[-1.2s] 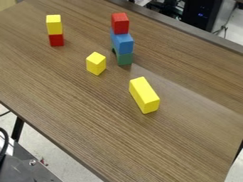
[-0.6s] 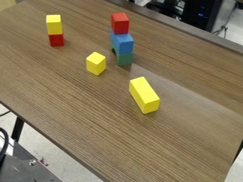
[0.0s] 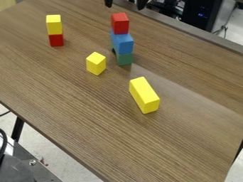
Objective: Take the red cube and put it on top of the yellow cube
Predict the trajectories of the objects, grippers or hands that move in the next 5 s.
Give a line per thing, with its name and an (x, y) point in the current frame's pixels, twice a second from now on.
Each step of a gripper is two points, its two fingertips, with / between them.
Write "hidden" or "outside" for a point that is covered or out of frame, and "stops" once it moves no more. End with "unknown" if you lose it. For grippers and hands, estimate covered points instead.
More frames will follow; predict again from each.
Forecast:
red cube: (120, 23) (120, 23) (120, 23) (120, 23) (110, 22) (87, 22) (76, 27) (68, 21) (63, 16) (60, 12) (57, 10)
black robot gripper: (109, 7)/(140, 10) (111, 15)/(140, 16) (111, 18)/(136, 19) (112, 20)/(133, 21) (102, 21)/(121, 22) (78, 20)/(97, 22) (67, 24)/(86, 27) (58, 19)/(78, 21) (53, 14)/(73, 16) (50, 11)/(70, 12) (47, 9)/(66, 10)

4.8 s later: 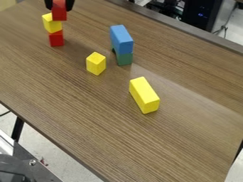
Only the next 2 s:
red cube: (59, 10) (54, 9) (51, 8) (51, 12) (50, 12)
black robot gripper: (49, 9)/(69, 11) (44, 8)/(64, 9) (41, 8)/(60, 9) (38, 13)/(61, 14) (32, 14)/(62, 16)

